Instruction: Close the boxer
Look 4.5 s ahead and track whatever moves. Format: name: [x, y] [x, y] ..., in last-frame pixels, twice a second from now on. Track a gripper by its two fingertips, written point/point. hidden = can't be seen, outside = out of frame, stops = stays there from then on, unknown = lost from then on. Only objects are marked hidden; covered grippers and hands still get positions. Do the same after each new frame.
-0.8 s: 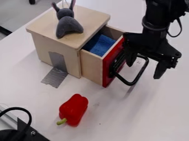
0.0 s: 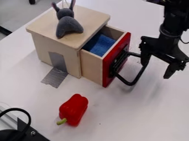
wooden drawer with red front and black handle: [104, 53] [105, 52] [103, 51] [97, 51] [97, 51] [96, 50] [92, 48] [86, 45] [81, 43] [80, 43]
black robot gripper: [144, 66]/[166, 78] [145, 63]/[164, 75] [141, 62]/[159, 76] [129, 67]/[149, 82] [127, 72]/[140, 82] [125, 73]/[132, 78] [121, 72]/[127, 76] [114, 69]/[120, 73] [108, 66]/[115, 70] [100, 63]/[115, 70]

